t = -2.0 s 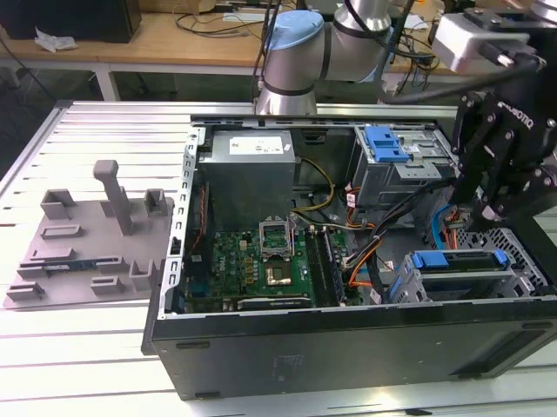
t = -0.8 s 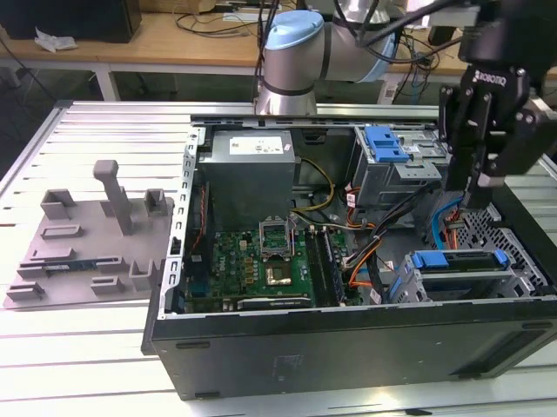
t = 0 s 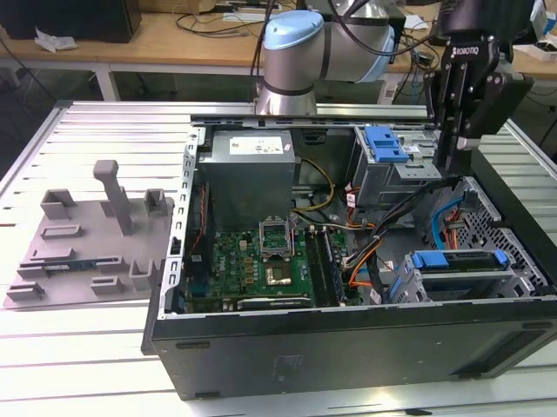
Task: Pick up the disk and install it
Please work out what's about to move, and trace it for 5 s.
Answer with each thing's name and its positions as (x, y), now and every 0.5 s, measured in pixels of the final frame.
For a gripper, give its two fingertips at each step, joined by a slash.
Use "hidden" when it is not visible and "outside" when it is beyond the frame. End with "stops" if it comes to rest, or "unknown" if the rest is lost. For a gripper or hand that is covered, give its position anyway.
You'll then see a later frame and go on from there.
gripper: (446, 166)/(456, 171) (459, 163)/(470, 167) (471, 165)/(482, 169) (484, 168)/(495, 172) (478, 179)/(488, 183) (477, 185)/(487, 190) (476, 191)/(485, 196) (473, 196)/(482, 201) (471, 198)/(479, 203) (470, 200)/(478, 205) (467, 201)/(475, 207)

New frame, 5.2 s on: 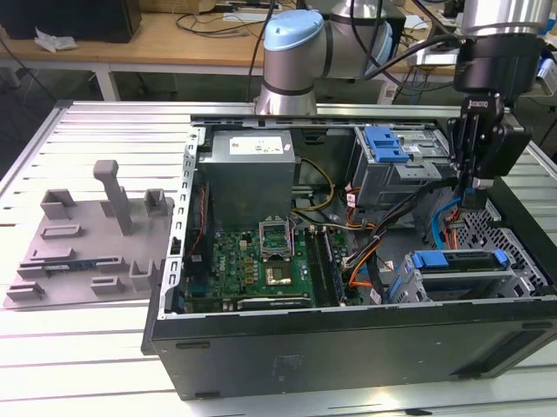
gripper: (466, 202)/(474, 207) (466, 198)/(474, 203) (467, 200)/(475, 204) (467, 200)/(474, 204) (466, 201)/(474, 205) (469, 203)/(471, 204) (469, 203)/(471, 204) (471, 205)/(474, 206) (471, 207)/(473, 209) (474, 212)/(477, 215) (475, 215)/(478, 217)

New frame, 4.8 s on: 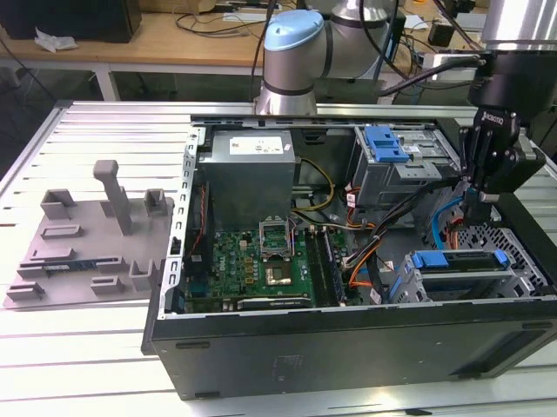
gripper: (475, 214)/(477, 217) (477, 218)/(480, 221) (479, 222)/(481, 225) (478, 221)/(480, 225) (477, 221)/(480, 224) (478, 222)/(481, 225) (479, 223)/(482, 226) (480, 226)/(483, 230) (481, 229)/(484, 232) (482, 230)/(484, 233) (478, 225)/(480, 229)

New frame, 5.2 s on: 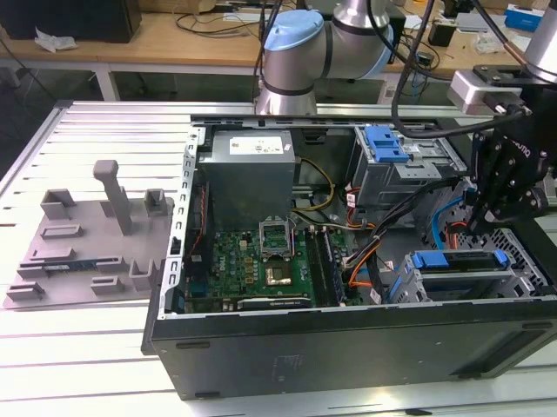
gripper: (478, 225)/(480, 229) (478, 226)/(481, 230) (480, 228)/(482, 232) (482, 231)/(484, 235) (483, 233)/(486, 238) (485, 237)/(488, 242) stops

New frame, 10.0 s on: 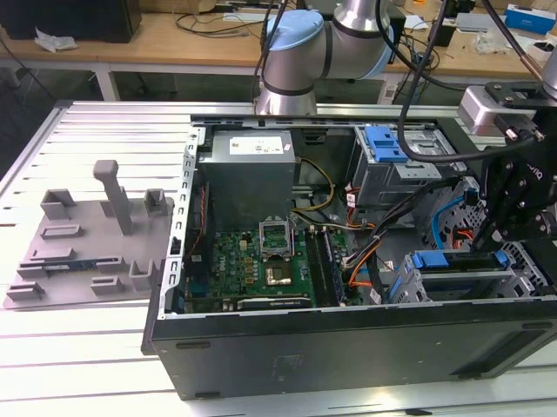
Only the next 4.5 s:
gripper: (484, 241)/(487, 246) (484, 242)/(486, 246) (483, 243)/(486, 247) (483, 244)/(485, 248) (483, 245)/(485, 249) (482, 245)/(484, 250) (482, 246)/(484, 250) (482, 247)/(484, 251) (483, 248)/(485, 253) (482, 239)/(491, 257)

